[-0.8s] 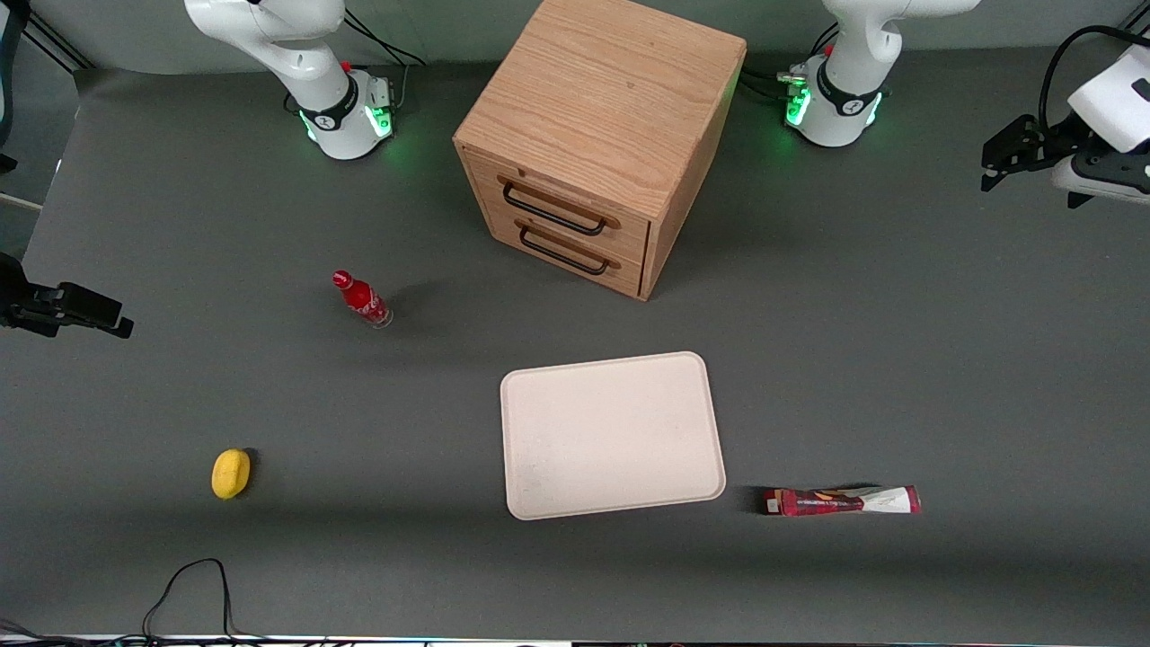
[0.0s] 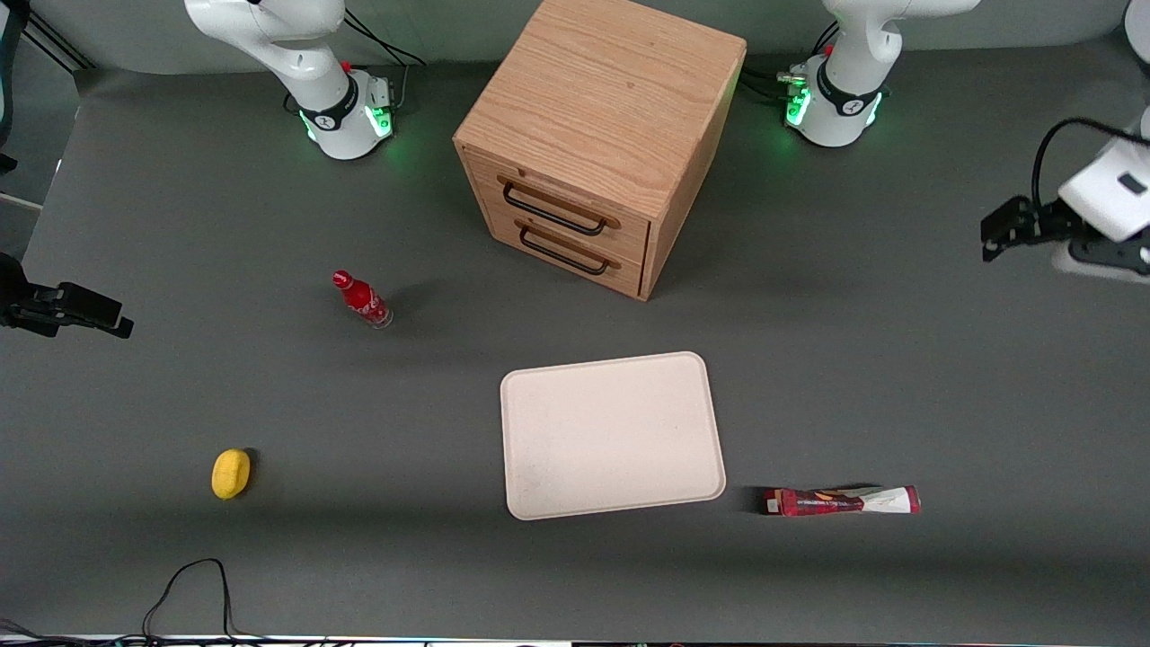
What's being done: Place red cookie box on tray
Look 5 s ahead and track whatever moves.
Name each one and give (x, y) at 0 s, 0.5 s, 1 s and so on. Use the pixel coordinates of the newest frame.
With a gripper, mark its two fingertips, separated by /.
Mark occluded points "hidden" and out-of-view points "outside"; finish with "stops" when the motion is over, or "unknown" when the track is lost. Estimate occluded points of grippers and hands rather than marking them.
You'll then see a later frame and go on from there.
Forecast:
red cookie box: (841, 501) (841, 501) (841, 501) (841, 501) (841, 501) (840, 503) (842, 503) (874, 442) (840, 384) (738, 389) (691, 408)
gripper: (986, 258)/(1064, 269) (942, 383)/(1001, 355) (933, 500)/(947, 439) (871, 532)/(873, 473) (870, 536)/(868, 481) (853, 525)/(851, 496) (850, 511)/(850, 509) (907, 453)/(908, 451) (843, 394)/(845, 394) (707, 375)/(709, 375) (689, 416)/(691, 416)

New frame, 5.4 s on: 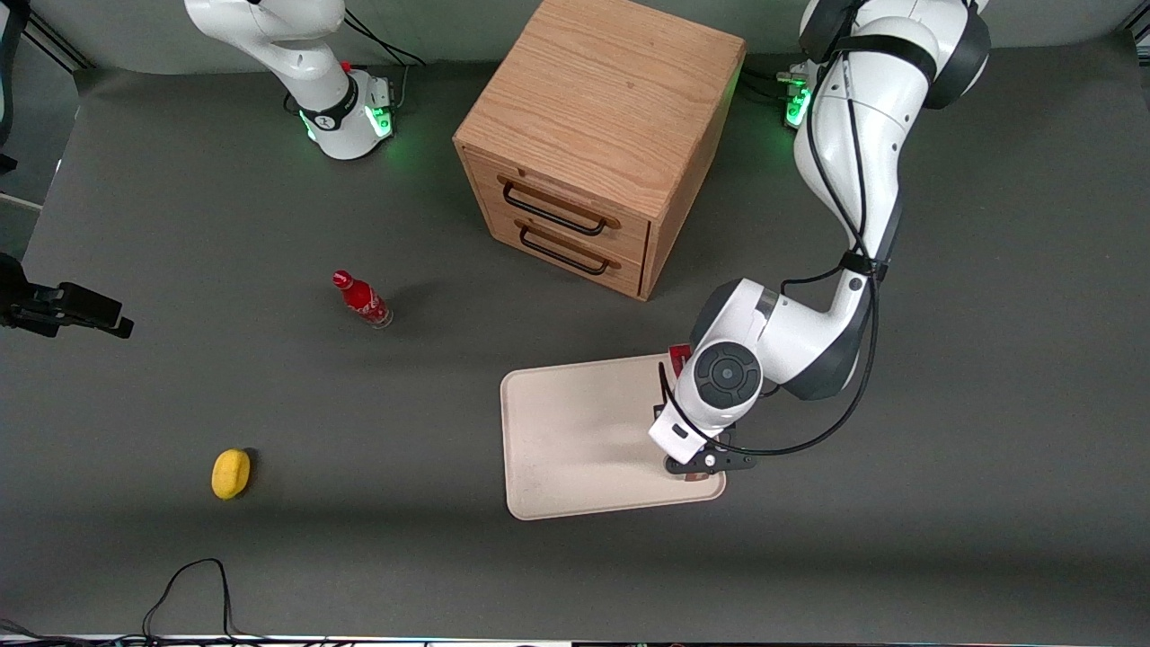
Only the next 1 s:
gripper: (688, 418)/(690, 418) (677, 433)/(710, 431) (753, 418)/(817, 412)

